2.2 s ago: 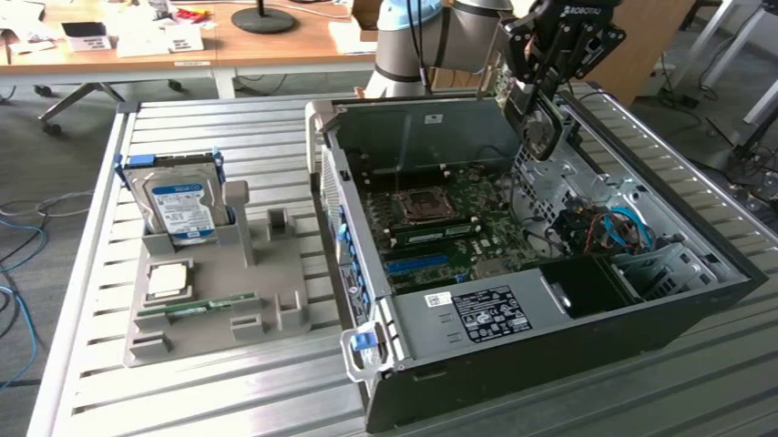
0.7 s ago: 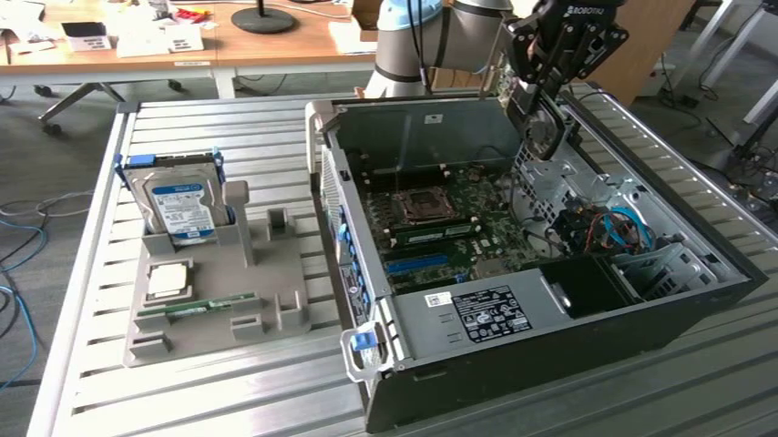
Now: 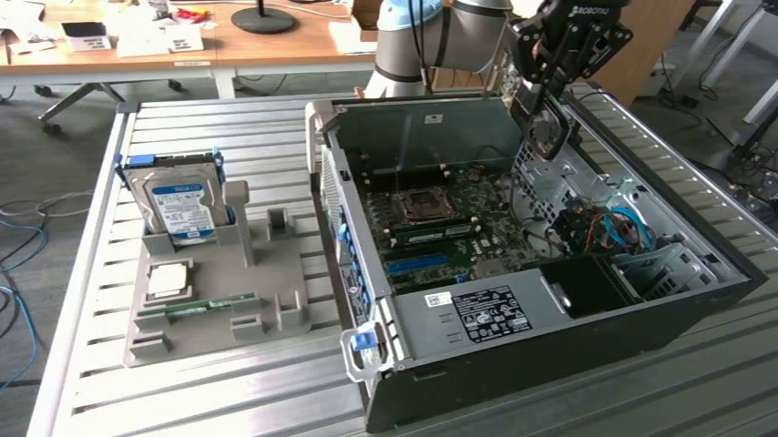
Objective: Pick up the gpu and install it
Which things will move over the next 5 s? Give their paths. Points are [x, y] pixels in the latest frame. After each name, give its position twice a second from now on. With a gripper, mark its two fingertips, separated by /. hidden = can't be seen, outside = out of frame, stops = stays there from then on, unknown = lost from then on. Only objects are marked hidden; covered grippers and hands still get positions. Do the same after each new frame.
green graphics card with black fan: [529, 101] [533, 100] [536, 100] [537, 100] [539, 100] [541, 99] [544, 99] [548, 98] [550, 98] stops
gripper: [542, 108]/[529, 109] [547, 107]/[534, 108] [552, 107]/[539, 108] [552, 107]/[540, 108] [553, 107]/[540, 108] [555, 107]/[542, 108] [559, 107]/[546, 107] [562, 106]/[549, 107] [566, 106]/[554, 107] stops

